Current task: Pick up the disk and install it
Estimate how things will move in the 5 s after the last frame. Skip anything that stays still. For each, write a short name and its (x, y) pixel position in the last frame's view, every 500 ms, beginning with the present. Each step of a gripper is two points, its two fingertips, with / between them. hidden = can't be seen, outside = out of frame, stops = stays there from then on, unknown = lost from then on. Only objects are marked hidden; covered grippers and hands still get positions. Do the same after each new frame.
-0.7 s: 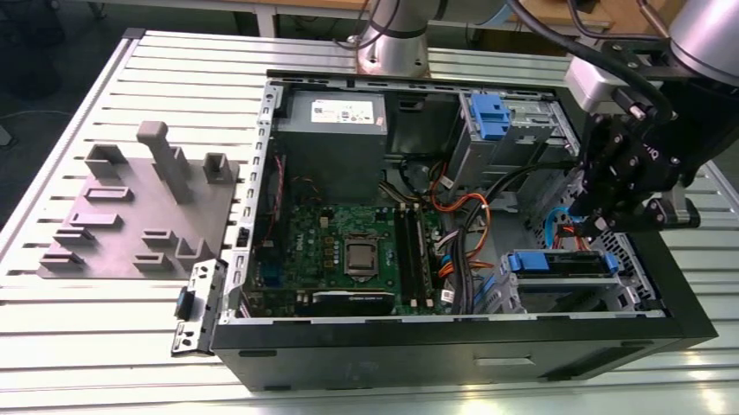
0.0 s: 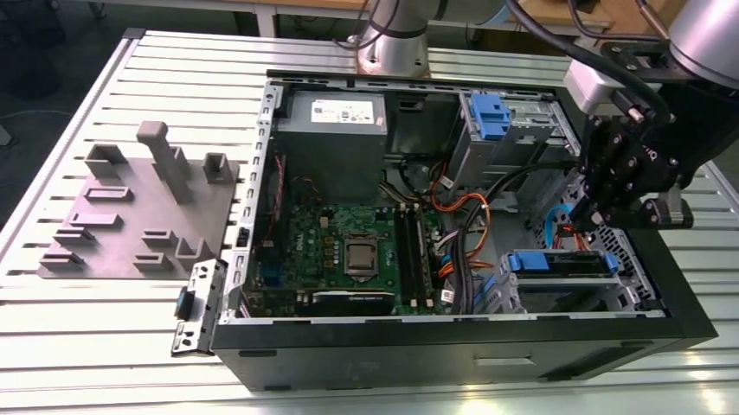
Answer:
gripper: (582, 220)/(586, 227) (582, 220)/(585, 226) (582, 221)/(584, 227) (581, 226)/(584, 231) (581, 230)/(584, 236) (578, 238)/(580, 243) (577, 245)/(579, 250) stops

